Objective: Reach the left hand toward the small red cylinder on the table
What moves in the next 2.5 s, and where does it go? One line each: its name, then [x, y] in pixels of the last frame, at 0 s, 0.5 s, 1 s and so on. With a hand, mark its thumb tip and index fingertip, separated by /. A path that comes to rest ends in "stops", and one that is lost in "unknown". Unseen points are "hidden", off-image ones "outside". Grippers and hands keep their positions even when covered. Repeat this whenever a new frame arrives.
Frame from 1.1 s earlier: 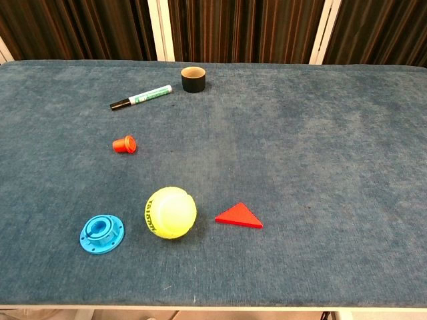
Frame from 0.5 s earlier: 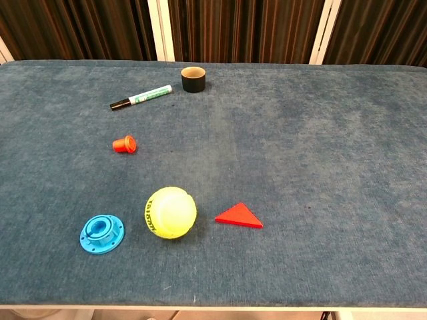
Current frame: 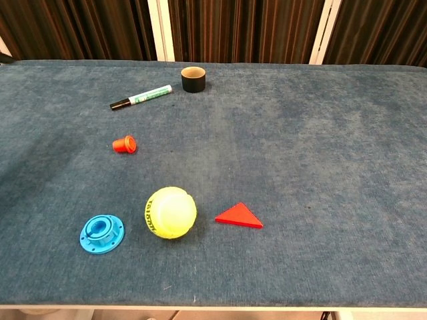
small red cylinder: [125, 145] [125, 145] [125, 145] [125, 145] [124, 142] [123, 130]
left robot hand: [0, 130]/[15, 61] [80, 151]/[107, 99] [105, 162]/[125, 130] [121, 157]/[135, 134] [121, 147]/[131, 133] [119, 134]/[128, 122]

